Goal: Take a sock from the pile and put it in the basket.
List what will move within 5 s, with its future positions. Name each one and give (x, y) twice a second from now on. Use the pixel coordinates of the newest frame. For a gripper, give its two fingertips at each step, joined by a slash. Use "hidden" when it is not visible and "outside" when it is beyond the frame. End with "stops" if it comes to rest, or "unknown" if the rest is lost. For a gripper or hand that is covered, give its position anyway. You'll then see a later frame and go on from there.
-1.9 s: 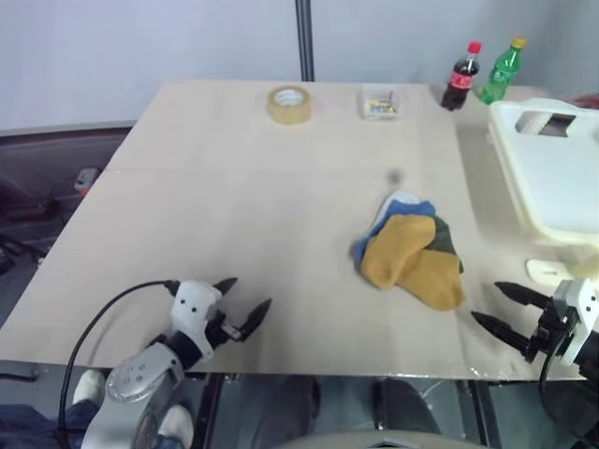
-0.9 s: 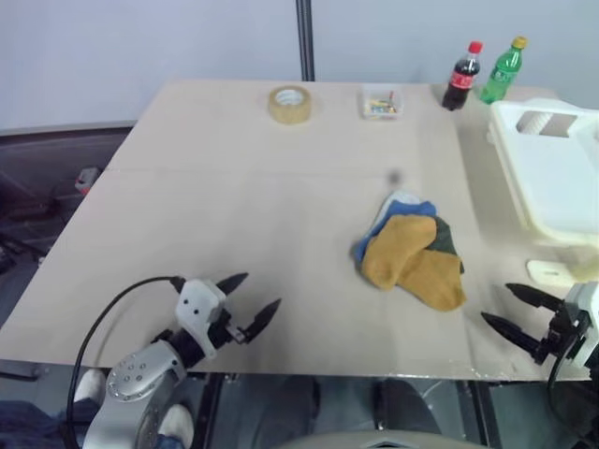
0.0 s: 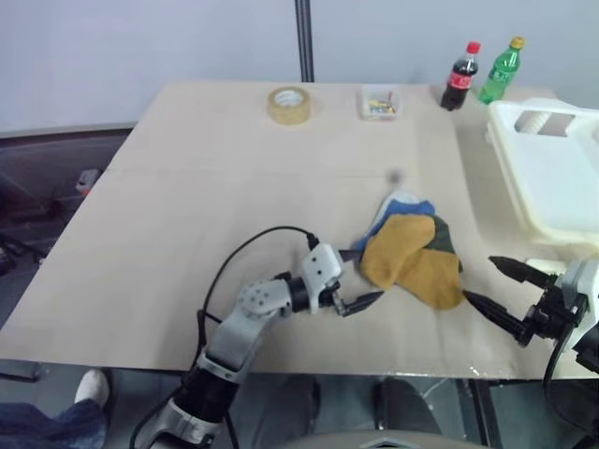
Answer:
mustard yellow sock: (395, 248) (391, 247) (388, 248) (387, 249) (335, 253) (285, 251) (281, 252) (277, 254) stops
mustard yellow sock: (424, 274) (419, 271) (416, 269) (416, 269) (412, 267) (409, 266) (405, 267) stops
blue sock with white trim: (392, 239) (388, 237) (387, 237) (387, 237) (387, 237) (386, 237) (383, 236) stops
dark green sock: (437, 252) (433, 251) (431, 250) (431, 250) (431, 250) (430, 250) (426, 249) stops
left gripper: (362, 253)/(385, 291) (302, 271)/(316, 312) (279, 261)/(298, 301) (280, 260)/(299, 302) (268, 265)/(290, 306) (259, 272)/(283, 310) stops
right gripper: (461, 291)/(488, 257) (394, 282)/(418, 242) (378, 286)/(385, 264) (382, 274)/(383, 268) (320, 266)/(321, 261) (273, 258)/(276, 247) (297, 248)/(299, 241) (320, 238)/(322, 234) (310, 239)/(317, 213) (299, 249)/(309, 224) (308, 240)/(311, 235)

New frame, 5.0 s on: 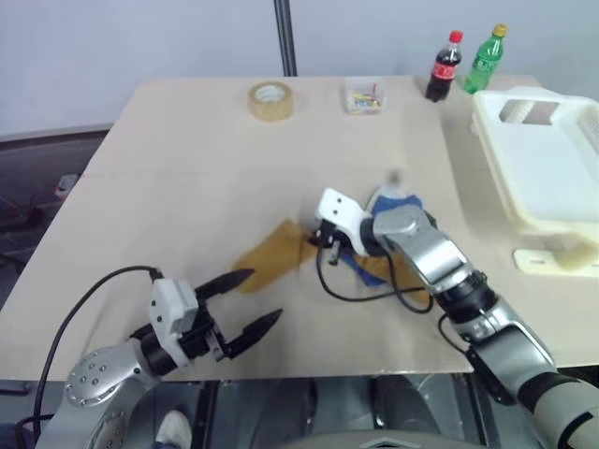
mustard yellow sock: (276, 254) (285, 277) (289, 283) (289, 283) (289, 283) (288, 283) (280, 287) (274, 287) (268, 288) stops
mustard yellow sock: (401, 268) (403, 268) (405, 268) (404, 268) (405, 268) (347, 251) (291, 240) (276, 238) (262, 235) stops
left gripper: (256, 269)/(283, 310) (257, 269)/(284, 309) (263, 268)/(288, 308) (266, 264)/(289, 304) (266, 266)/(290, 305) (262, 262)/(288, 301) (237, 249)/(267, 281) (225, 238)/(256, 265) (213, 226)/(245, 248) (208, 227)/(239, 248) (210, 224)/(239, 245)
right gripper: (308, 240)/(311, 235) (314, 289)/(322, 280) (328, 300)/(345, 278) (358, 274)/(365, 262) (372, 260)/(373, 255) (310, 226)/(312, 222) (268, 224)/(271, 217) (295, 233)/(303, 218) (323, 242)/(334, 220) (300, 245)/(314, 225) (301, 237)/(306, 232)

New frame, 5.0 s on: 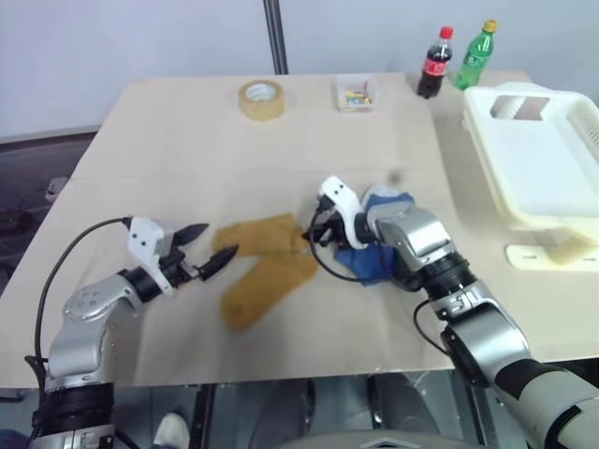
mustard yellow sock: (268, 288) (268, 288) (265, 288) (270, 285) (272, 281) (286, 269) (293, 266) stops
mustard yellow sock: (262, 235) (263, 234) (256, 226) (264, 280) (270, 275) (285, 265) (293, 261) stops
left gripper: (210, 224)/(239, 245) (221, 232)/(241, 241) (210, 233)/(231, 230) (221, 313)/(242, 308) (232, 307)/(251, 302) (236, 284)/(255, 280) (243, 279)/(262, 276) (251, 277)/(271, 273) (246, 272)/(266, 268) stops
right gripper: (301, 237)/(306, 232) (301, 236)/(305, 232) (293, 225)/(297, 222) (283, 242)/(286, 238) (297, 257)/(301, 252) (316, 260)/(320, 256) (334, 253)/(337, 249) (338, 251)/(341, 246) (335, 251)/(338, 247) (331, 256)/(338, 239) (310, 255)/(317, 231)

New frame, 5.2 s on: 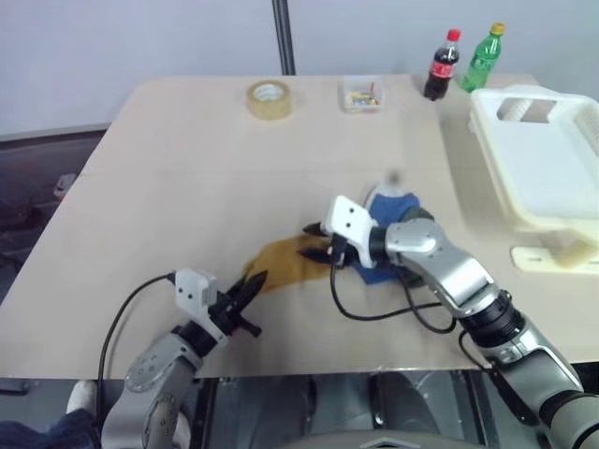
mustard yellow sock: (292, 266) (290, 267) (290, 267) (292, 268) (295, 265) (297, 262) (292, 260) (290, 268) (298, 263) (308, 259) (316, 258)
mustard yellow sock: (291, 262) (290, 263) (290, 264) (292, 265) (294, 262) (294, 258) (289, 256) (288, 266) (296, 261) (305, 255) (314, 255)
left gripper: (249, 273)/(268, 270) (246, 267)/(270, 272) (227, 272)/(262, 280) (255, 279)/(285, 275) (281, 271)/(295, 260) (299, 262)/(304, 249) (285, 251)/(290, 243) (271, 264)/(276, 258) (282, 252)/(286, 247) (296, 246)/(299, 240) (305, 254)/(309, 249)
right gripper: (297, 252)/(302, 229) (308, 257)/(314, 238) (309, 259)/(315, 239) (310, 262)/(316, 243) (308, 262)/(315, 243) (307, 262)/(314, 243) (307, 262)/(313, 243) (304, 262)/(312, 243) (310, 263)/(317, 243) (317, 265)/(323, 243) (334, 234)/(354, 195)

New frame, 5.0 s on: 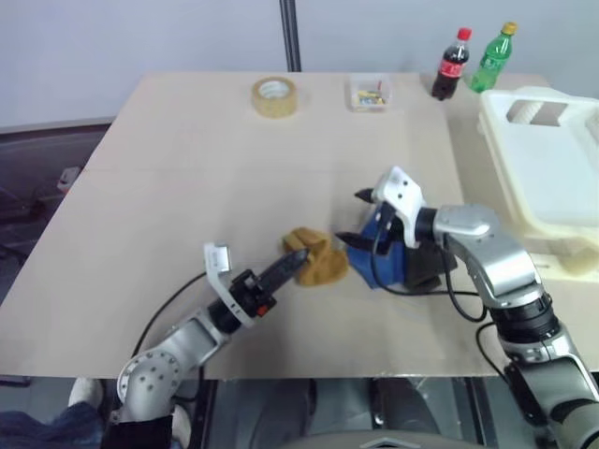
mustard yellow sock: (316, 258) (317, 259) (317, 260) (316, 265) (308, 259) (307, 239) (354, 229) (456, 194) (519, 171) (543, 171) (550, 172)
mustard yellow sock: (314, 255) (316, 256) (316, 257) (315, 262) (307, 257) (307, 238) (353, 227) (455, 193) (519, 169) (543, 169) (548, 169)
blue sock with white trim: (385, 239) (385, 239) (385, 240) (379, 244) (373, 247) stops
dark green sock: (428, 252) (426, 252) (425, 252) (420, 252) (415, 252) (414, 252) (416, 252) stops
left gripper: (305, 254)/(309, 249) (307, 257)/(310, 252) (307, 263)/(310, 258) (307, 267)/(310, 263) (304, 269)/(308, 264) (300, 268)/(306, 264) (297, 235)/(317, 253) (327, 199)/(352, 238) (355, 183)/(379, 230) (368, 175)/(393, 224) (366, 176)/(391, 223)
right gripper: (334, 234)/(354, 195) (322, 241)/(341, 206) (318, 263)/(337, 231) (310, 278)/(329, 249) (305, 267)/(316, 255) (301, 246)/(307, 243) (347, 236)/(352, 233) (448, 202)/(452, 198) (513, 178)/(517, 174) (542, 176)/(546, 172) (535, 176)/(544, 165)

